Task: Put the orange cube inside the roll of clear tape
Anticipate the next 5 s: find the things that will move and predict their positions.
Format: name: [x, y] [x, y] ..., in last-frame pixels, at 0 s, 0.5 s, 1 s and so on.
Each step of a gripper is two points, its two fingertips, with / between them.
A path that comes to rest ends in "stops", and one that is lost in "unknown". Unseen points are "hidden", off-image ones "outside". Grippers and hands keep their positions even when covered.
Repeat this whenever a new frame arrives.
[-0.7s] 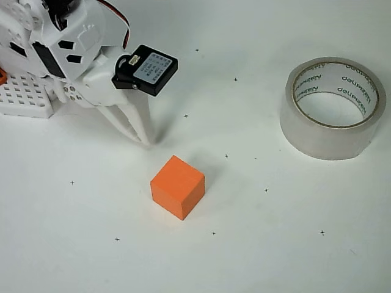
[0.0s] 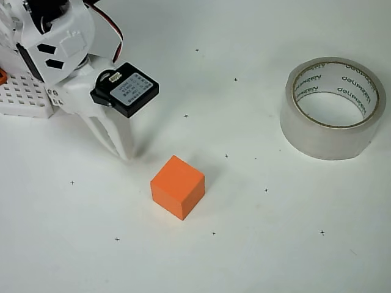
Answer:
orange cube: [178, 187] [178, 187] [178, 187] [178, 187] [178, 187] [178, 187] [178, 187] [178, 187] [179, 188] [186, 190] [201, 171]
white robot gripper: [126, 160]/[131, 159] [119, 144]/[142, 147] [118, 141]/[154, 146] [122, 149]/[166, 154] [131, 159]/[179, 165] [142, 171]/[192, 178] [149, 182]/[202, 190] [152, 186]/[206, 196] [154, 193]/[206, 202] [162, 192]/[208, 200] [177, 175]/[223, 181]

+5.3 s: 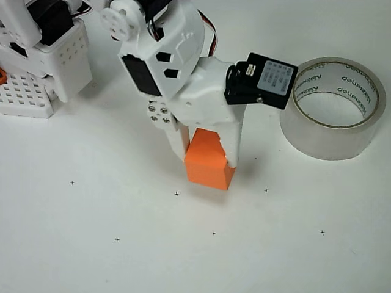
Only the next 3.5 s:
orange cube: [211, 159] [250, 113] [294, 71] [313, 51] [334, 51] [333, 75] [332, 98] [332, 112]
white robot gripper: [186, 163]/[233, 168] [226, 121]/[275, 117] [269, 84]/[319, 71] [291, 67]/[338, 47] [312, 69]/[358, 46] [306, 74]/[357, 50] [299, 78]/[357, 53] [296, 81]/[356, 55]

